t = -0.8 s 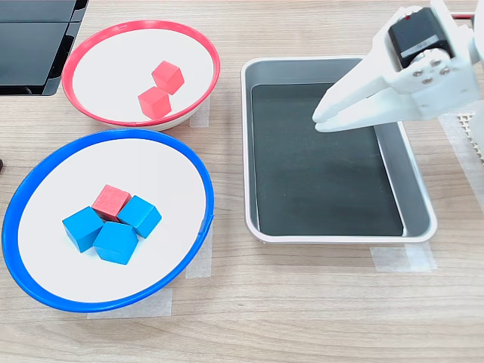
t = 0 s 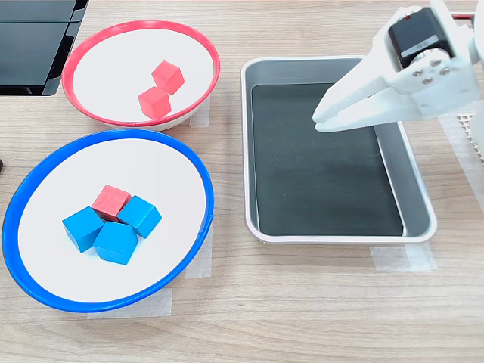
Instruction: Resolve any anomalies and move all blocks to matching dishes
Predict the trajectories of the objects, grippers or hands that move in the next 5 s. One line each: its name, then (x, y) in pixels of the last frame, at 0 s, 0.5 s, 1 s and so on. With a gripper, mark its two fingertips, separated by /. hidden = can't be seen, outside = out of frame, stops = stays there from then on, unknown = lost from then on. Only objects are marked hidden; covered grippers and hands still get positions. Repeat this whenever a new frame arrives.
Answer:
red cube: (111, 203) (111, 203) (111, 203) (111, 203) (111, 203) (111, 203) (110, 205) (104, 203) (104, 189) (106, 195) (105, 202)
blue cube: (83, 228) (83, 228) (83, 228) (83, 228) (83, 228) (83, 228) (88, 232) (94, 236) stops
blue cube: (139, 216) (139, 216) (139, 216) (139, 216) (139, 216) (139, 216) (136, 228) (132, 239) stops
blue cube: (116, 243) (116, 243) (116, 243) (116, 243) (116, 243) (116, 243) (112, 254) (110, 265) stops
white robot gripper: (315, 119)/(317, 128) (315, 119)/(317, 128) (236, 126)/(253, 135) (158, 133)/(188, 142) (89, 159)/(139, 169) (73, 179)/(131, 188) (80, 199)/(130, 203) (76, 210)/(122, 213) (60, 196)/(124, 204) (63, 182)/(128, 190) (74, 195)/(127, 200)

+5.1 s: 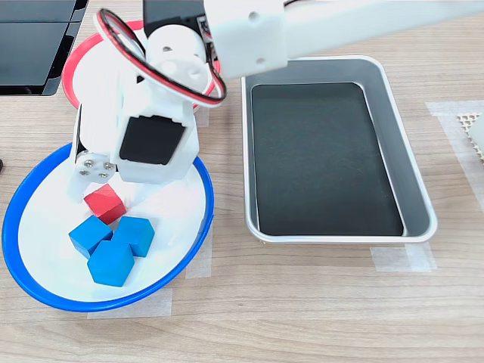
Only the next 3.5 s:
red cube: (105, 203) (110, 154) (116, 105) (124, 60) (129, 95) (135, 96) stops
white robot gripper: (76, 200)/(126, 203) (83, 149)/(133, 157) (89, 98)/(139, 110) (97, 48)/(145, 61) (90, 55)/(145, 62) (252, 92)/(256, 104) (316, 126)/(319, 136) (316, 123)/(319, 133)

